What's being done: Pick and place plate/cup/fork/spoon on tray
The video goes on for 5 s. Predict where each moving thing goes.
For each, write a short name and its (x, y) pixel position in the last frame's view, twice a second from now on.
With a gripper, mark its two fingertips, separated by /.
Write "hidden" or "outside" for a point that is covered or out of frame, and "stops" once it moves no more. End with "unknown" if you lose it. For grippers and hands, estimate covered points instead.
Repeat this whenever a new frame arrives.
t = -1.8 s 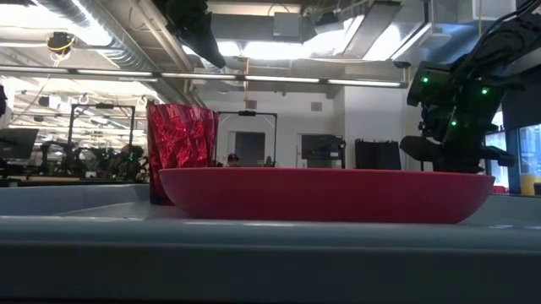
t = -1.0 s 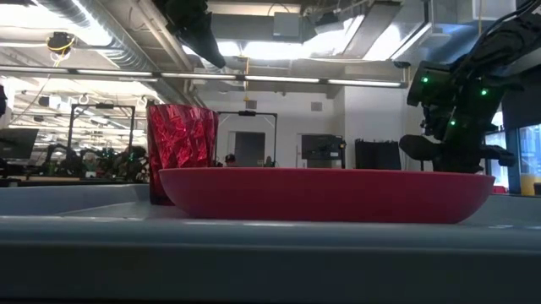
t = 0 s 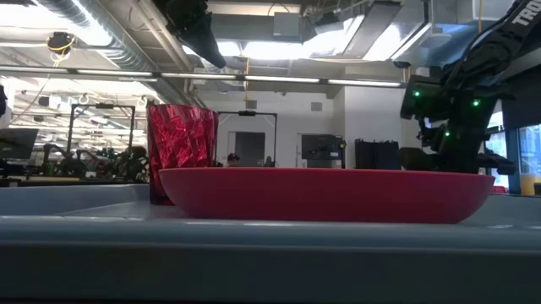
metal spoon with orange handle: hidden hidden hidden hidden (455, 171) (492, 199) (499, 188) (496, 179) (490, 186) (487, 193) (487, 194)
robot's right gripper: (440, 206)/(445, 206) (441, 207)/(446, 207) (440, 202)/(441, 202) (424, 186)/(425, 186) (429, 174)/(429, 174) (476, 202)/(476, 202) (472, 191)/(472, 191) (488, 202)/(488, 202) (485, 190)/(486, 190) (481, 194)/(481, 194) (476, 197)/(478, 196)

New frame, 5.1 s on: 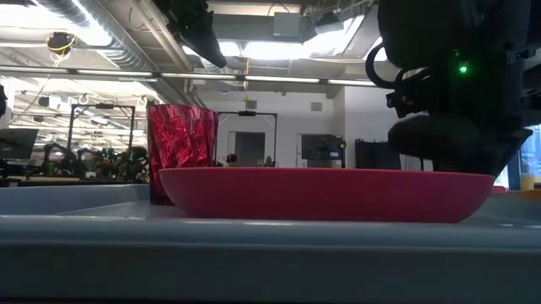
metal spoon with orange handle: (487, 194) (485, 208) (485, 208) (485, 208) (485, 206) (485, 206) (485, 208) (485, 215) stops
robot's right gripper: (476, 198)/(478, 197) (481, 208)/(483, 206) (482, 208)/(484, 206) (482, 208)/(484, 207) (480, 207)/(482, 205) (466, 205)/(468, 203) (454, 204)/(457, 202) (453, 202)/(455, 200) (455, 187)/(457, 185) (387, 111)/(389, 110) (382, 110)/(383, 108)

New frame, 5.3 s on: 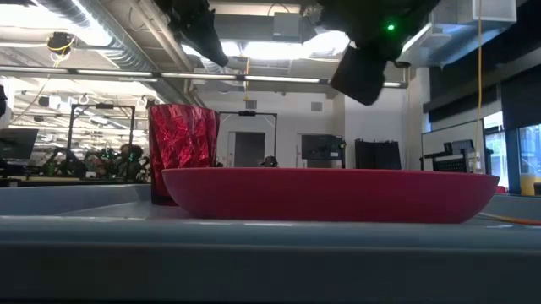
robot's left gripper: (226, 63)/(227, 62) (226, 63)/(227, 62) (226, 63)/(227, 62) (227, 62)/(228, 62) (227, 62)/(228, 62) (228, 61)/(228, 61) (235, 54)/(236, 53) stops
robot's right gripper: (349, 81)/(350, 79) (335, 85)/(337, 84) (327, 73)/(328, 71) (388, 96)/(390, 95) (413, 147)/(415, 147) (367, 126)/(368, 126) (388, 144)/(390, 145) (396, 155)/(397, 155) (408, 174)/(410, 174) (395, 169)/(397, 169) (402, 172)/(408, 174)

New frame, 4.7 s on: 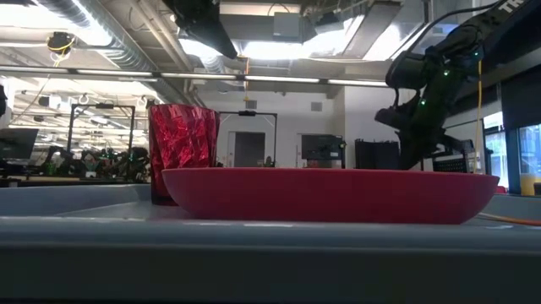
robot's right gripper: (399, 170)/(401, 171) (405, 174)/(414, 176) (411, 187)/(421, 190) (412, 188)/(422, 191) (409, 187)/(419, 189) (416, 194)/(427, 196) (414, 203)/(425, 205) (414, 203)/(421, 203) (417, 203)/(419, 203) (415, 195)/(416, 195) (408, 173)/(409, 174)

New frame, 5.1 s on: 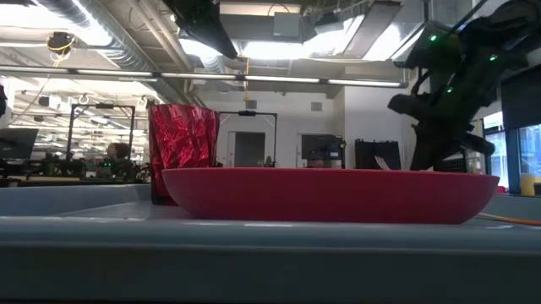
metal fork with orange handle: (424, 171) (445, 145) (455, 154) (462, 171) (469, 188) (472, 194) (475, 201) (475, 209) stops
robot's right gripper: (412, 172)/(413, 173) (420, 139)/(421, 140) (447, 159)/(449, 159) (461, 190)/(462, 190) (452, 191)/(453, 191) (448, 194)/(452, 195) (452, 204)/(457, 204) (440, 202)/(448, 203) (442, 194)/(450, 195) (445, 196)/(449, 197) (448, 197)/(448, 197)

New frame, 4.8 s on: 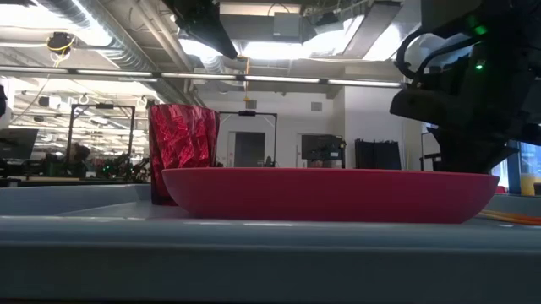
metal fork with orange handle: (475, 209) (475, 210) (476, 212) (476, 212) (476, 212) (476, 212) (476, 212) (476, 212) (478, 211) (480, 210) (490, 211)
robot's right gripper: (448, 197)/(448, 197) (451, 207)/(452, 207) (451, 208)/(452, 208) (456, 210)/(457, 210) (451, 175)/(451, 175) (435, 184)/(435, 184) (417, 199)/(418, 199) (419, 205)/(419, 205) (428, 208)/(428, 208) (453, 206)/(453, 206) (470, 208)/(470, 208)

